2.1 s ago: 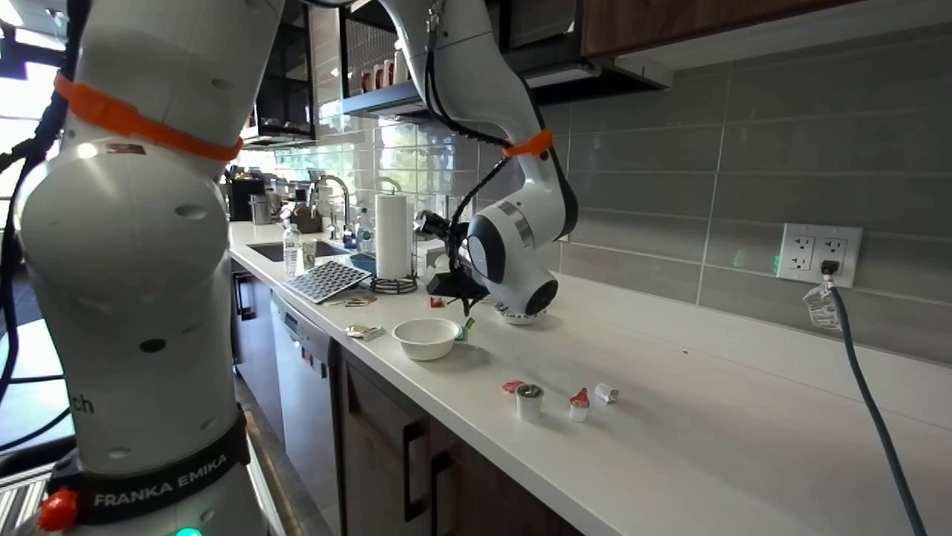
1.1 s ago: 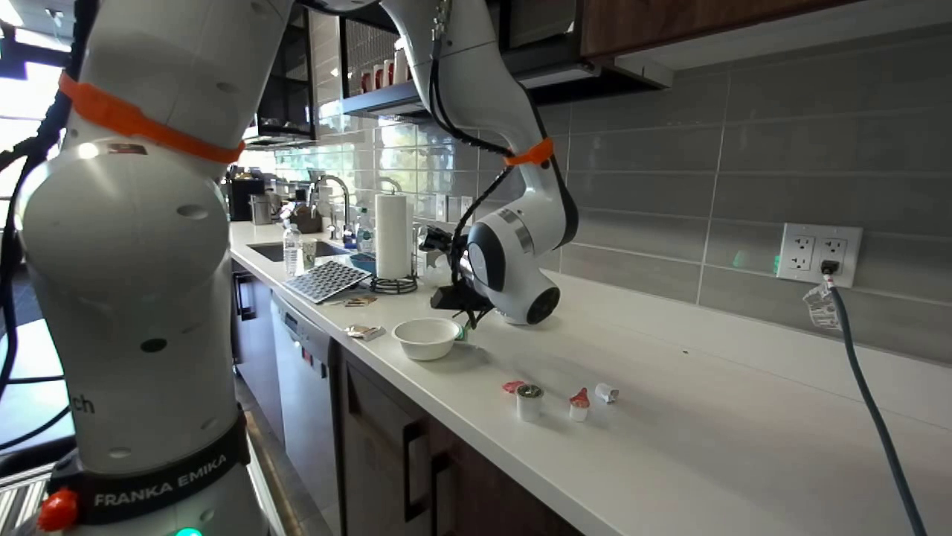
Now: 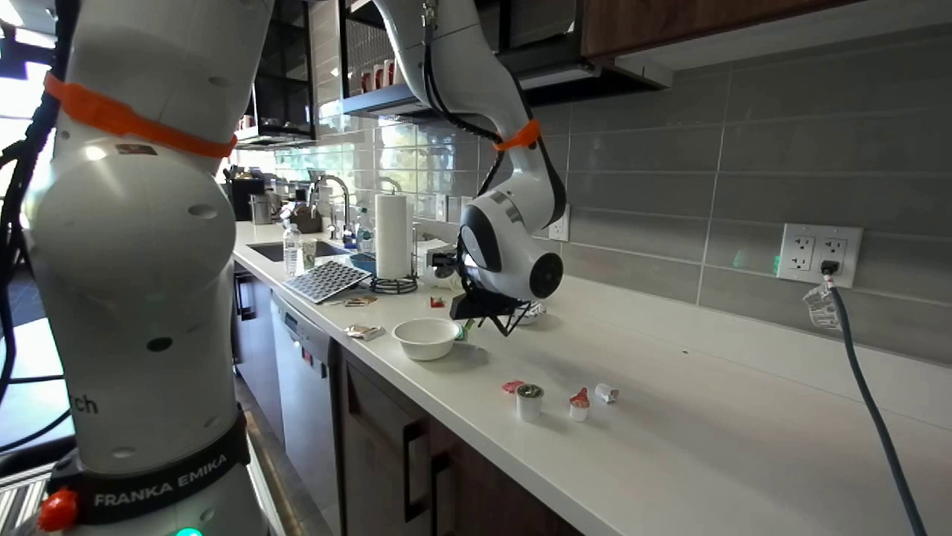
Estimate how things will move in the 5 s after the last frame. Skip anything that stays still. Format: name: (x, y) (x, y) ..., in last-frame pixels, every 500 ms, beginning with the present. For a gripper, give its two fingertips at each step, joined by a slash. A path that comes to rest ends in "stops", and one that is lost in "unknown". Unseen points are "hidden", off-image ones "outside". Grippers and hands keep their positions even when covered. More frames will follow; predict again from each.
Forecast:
white coffee pod: (436, 262) (434, 235) (426, 225) (417, 223) (416, 222) (419, 223) (423, 223) stops
gripper: (445, 258)/(436, 258) (438, 236)/(429, 235) (437, 204)/(428, 202) (423, 211)/(415, 209) (417, 216)/(409, 213) (436, 215)/(428, 213) (429, 217)/(421, 215) (434, 223)/(426, 221) (432, 218)/(424, 217) (438, 229)/(430, 228) (437, 224)/(429, 223)

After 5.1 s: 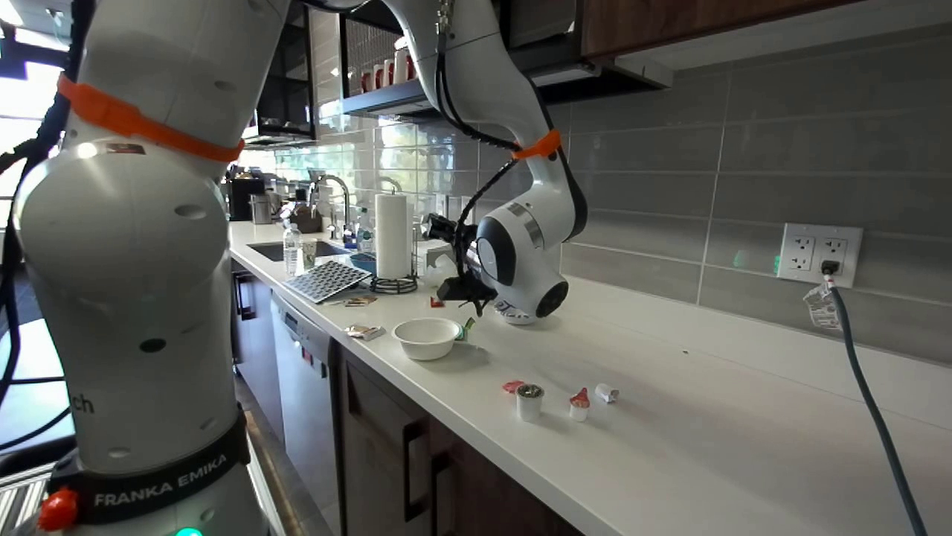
white coffee pod: (427, 226) (430, 234) (455, 246) (474, 270) (492, 295) (512, 318) (528, 332) (535, 340) (538, 351) (540, 361) (541, 365)
gripper: (436, 221)/(427, 219) (437, 228)/(429, 227) (457, 236)/(448, 237) (466, 258)/(458, 260) (488, 285)/(481, 288) (506, 318)/(499, 321) (534, 329)/(529, 333) (532, 339)/(528, 342) (529, 349)/(525, 352) (533, 334)/(518, 345) (550, 304)/(525, 316)

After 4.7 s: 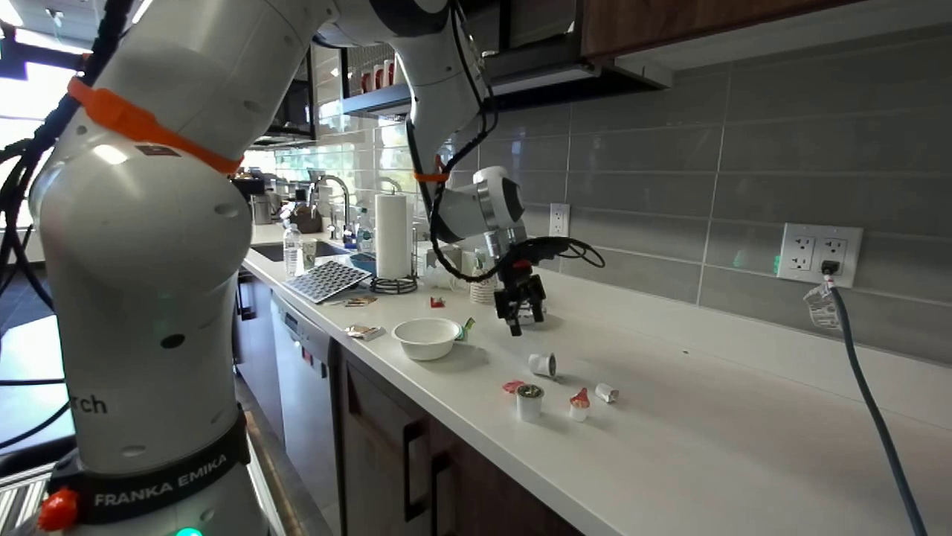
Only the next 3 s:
gripper: (539, 322)/(520, 335) (553, 298)/(524, 308) (560, 284)/(522, 287) (567, 278)/(525, 279) (566, 278)/(522, 279) (564, 291)/(521, 291) unknown

